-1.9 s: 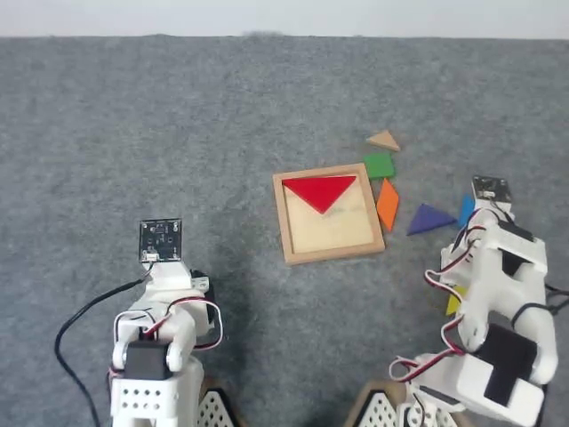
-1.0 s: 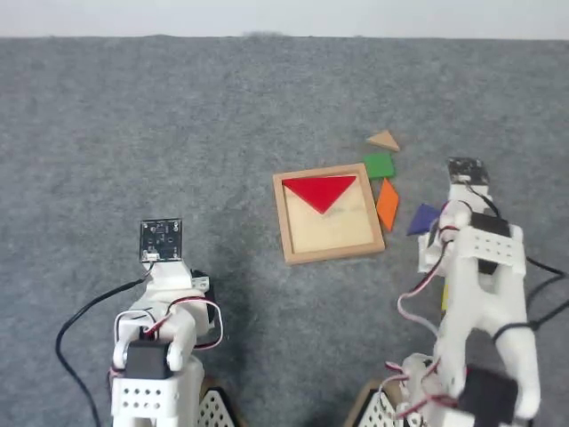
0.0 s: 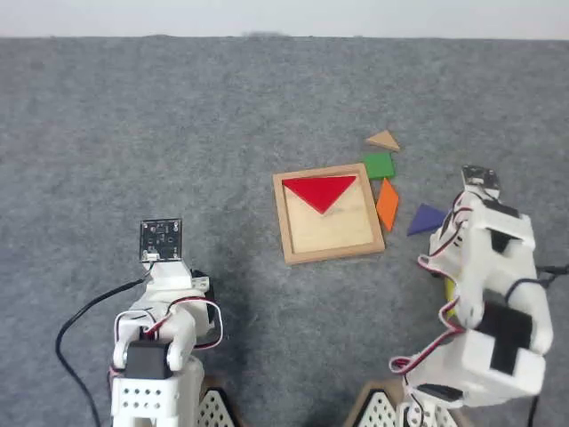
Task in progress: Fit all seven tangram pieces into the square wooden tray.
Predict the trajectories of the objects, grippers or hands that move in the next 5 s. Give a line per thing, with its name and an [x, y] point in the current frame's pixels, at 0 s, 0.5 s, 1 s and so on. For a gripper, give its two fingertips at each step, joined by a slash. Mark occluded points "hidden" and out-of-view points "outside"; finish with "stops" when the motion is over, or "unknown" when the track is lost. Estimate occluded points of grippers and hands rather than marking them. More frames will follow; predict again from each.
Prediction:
large yellow triangle: [460, 279] [460, 279] [456, 279] [454, 278] [454, 278] [451, 277] [424, 263] [369, 235] [312, 215] [299, 214] [308, 207]
right gripper: [445, 273]/[484, 278] [444, 277]/[483, 280] [442, 274]/[481, 278] [441, 273]/[478, 277] [440, 275]/[477, 279] [438, 273]/[475, 277] [411, 260]/[448, 260] [357, 236]/[393, 229] [300, 219]/[334, 207] [285, 217]/[319, 206] [294, 209]/[328, 199]

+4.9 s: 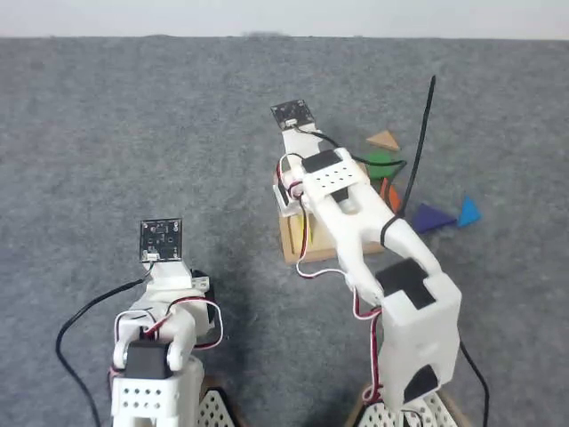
large yellow triangle: [309, 206] [307, 211] [309, 211] [310, 211] [284, 213] [284, 213] [285, 213] [286, 213] [288, 213] [298, 215] [302, 215]
right gripper: [294, 208]/[328, 198] [292, 212]/[327, 199] [312, 197]/[342, 189] [340, 197]/[362, 195] [306, 217]/[325, 212] [297, 205]/[315, 197] [288, 206]/[305, 196] [280, 214]/[296, 204] [276, 223]/[291, 211] [293, 228]/[306, 217] [317, 229]/[330, 220]

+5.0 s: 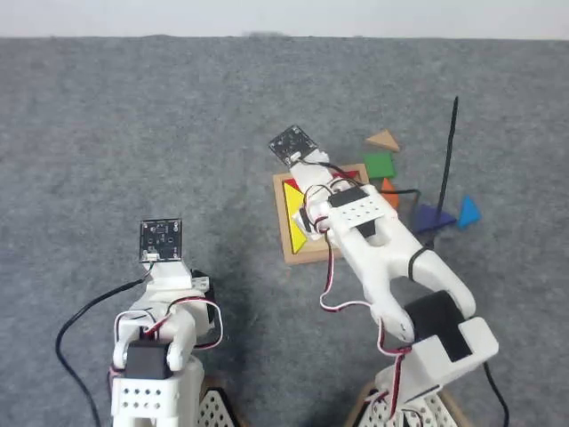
square wooden tray: [329, 213] [329, 213] [333, 228] stops
large red triangle: [321, 188] [322, 188] [326, 200] [329, 203] stops
large yellow triangle: [302, 215] [302, 215] [307, 230] stops
orange parallelogram: [388, 205] [388, 205] [389, 205] hidden hidden [399, 206] [421, 207] [421, 209] hidden [409, 206] [397, 204]
purple triangle: [429, 220] [429, 220] [429, 220] hidden hidden hidden [453, 231] stops
right gripper: [317, 229]/[330, 220] [351, 240]/[365, 235] [357, 262]/[370, 257] [375, 230]/[389, 227] [385, 209]/[402, 208] [396, 200]/[416, 201] [414, 199]/[440, 200] [404, 198]/[433, 196] [398, 204]/[426, 198] [397, 206]/[422, 198] [385, 201]/[407, 196]

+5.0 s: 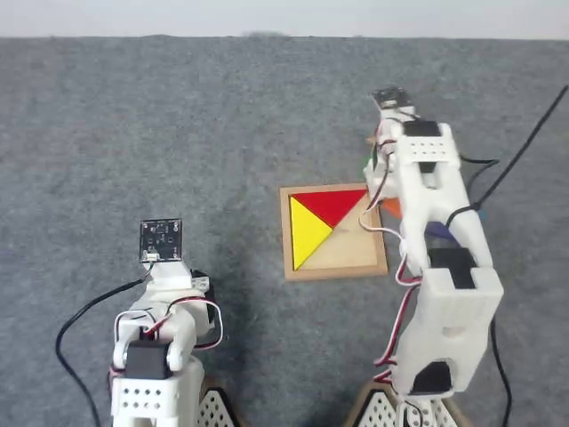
orange parallelogram: [397, 204] [410, 207] [379, 231] [367, 230] [356, 228] [345, 227] [339, 239] [333, 251] hidden [335, 255] [325, 258]
right gripper: [385, 201]/[407, 196] [398, 202]/[421, 199] [367, 226]/[389, 222] [357, 229]/[377, 221] [348, 231]/[365, 221] [338, 234]/[353, 220] [336, 247]/[344, 230] [333, 261]/[335, 240] [333, 263]/[336, 241] [349, 257]/[358, 243] [337, 266]/[345, 252]

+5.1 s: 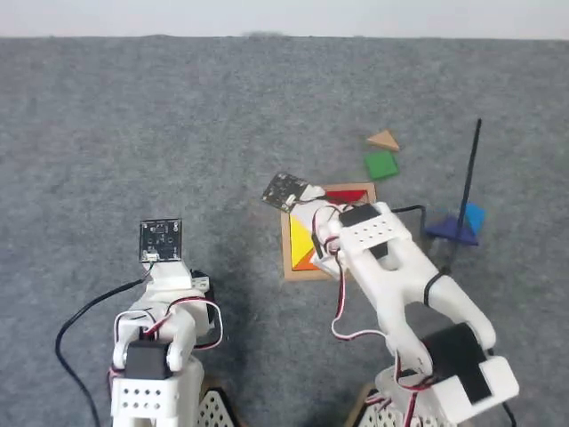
small tan triangle: [384, 141] hidden hidden hidden hidden hidden hidden hidden hidden [425, 204] hidden
right gripper: [335, 268]/[342, 254] [352, 226]/[364, 218] [369, 185]/[385, 181] [384, 153]/[403, 153] [393, 159]/[413, 160] [398, 152]/[419, 153] [397, 145]/[419, 146] [403, 162]/[425, 162] [412, 189]/[435, 187] [425, 194]/[450, 187] [421, 209]/[441, 191]

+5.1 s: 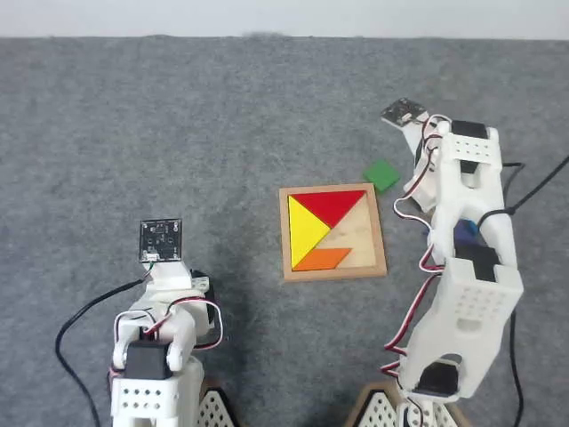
small tan triangle: hidden hidden hidden [416, 194] hidden hidden hidden hidden [331, 241] stops
right gripper: [421, 212]/[439, 192] [420, 211]/[436, 193] [420, 208]/[432, 193] [410, 201]/[422, 186] [376, 221]/[386, 204] [342, 241]/[350, 223] [329, 249]/[334, 230] [330, 247]/[334, 227] [333, 244]/[337, 221] [336, 244]/[342, 222] [341, 245]/[347, 223]

